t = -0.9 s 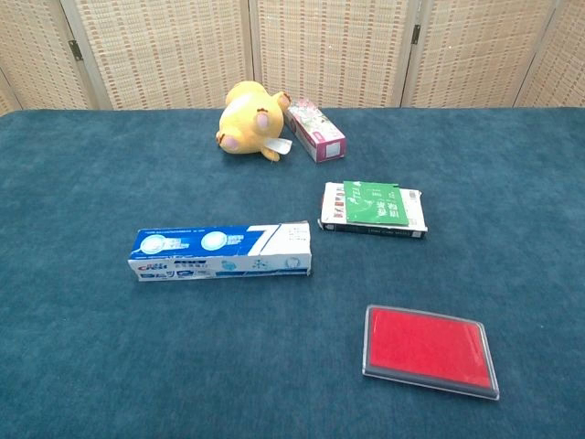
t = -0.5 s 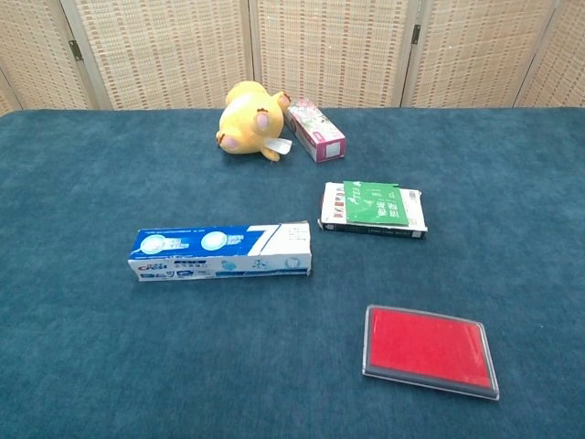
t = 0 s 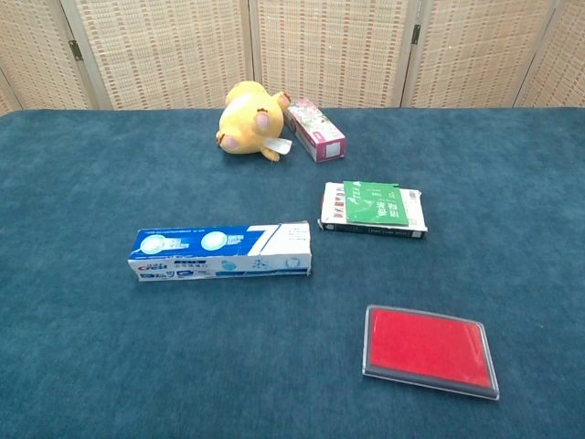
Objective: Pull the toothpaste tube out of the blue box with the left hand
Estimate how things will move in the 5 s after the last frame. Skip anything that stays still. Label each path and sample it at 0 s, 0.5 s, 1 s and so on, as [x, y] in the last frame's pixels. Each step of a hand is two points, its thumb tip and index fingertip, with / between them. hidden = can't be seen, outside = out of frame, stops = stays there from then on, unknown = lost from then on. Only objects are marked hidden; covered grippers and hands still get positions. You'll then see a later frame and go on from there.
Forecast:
blue and white toothpaste box: [220, 251] [220, 251] [220, 251] [220, 251] [220, 251] [222, 251] [217, 245] [201, 230] [175, 184] [107, 112] [123, 127]
left robot hand: outside outside [45, 261]/[79, 199] [100, 261]/[126, 203] [129, 273]/[153, 216] [147, 274]/[161, 228] [144, 259]/[159, 216] [125, 229]/[147, 188] [95, 165]/[129, 124] [24, 84]/[64, 47] [33, 121]/[61, 76]

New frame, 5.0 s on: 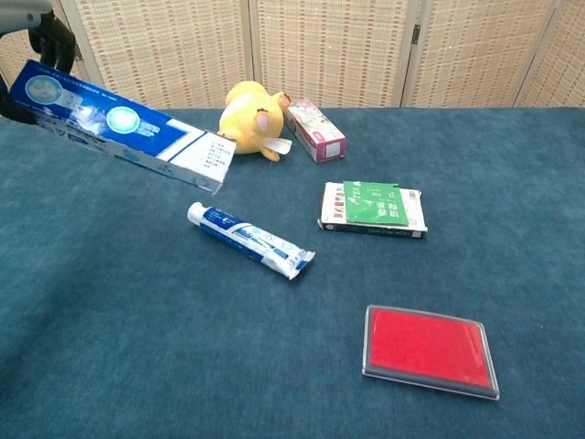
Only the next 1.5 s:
blue and white toothpaste box: [123, 127] [158, 212] [179, 263] [179, 263]
left robot hand: [33, 121]/[61, 76] [61, 210]/[103, 142] [59, 260]/[113, 171] [32, 252]/[90, 154]

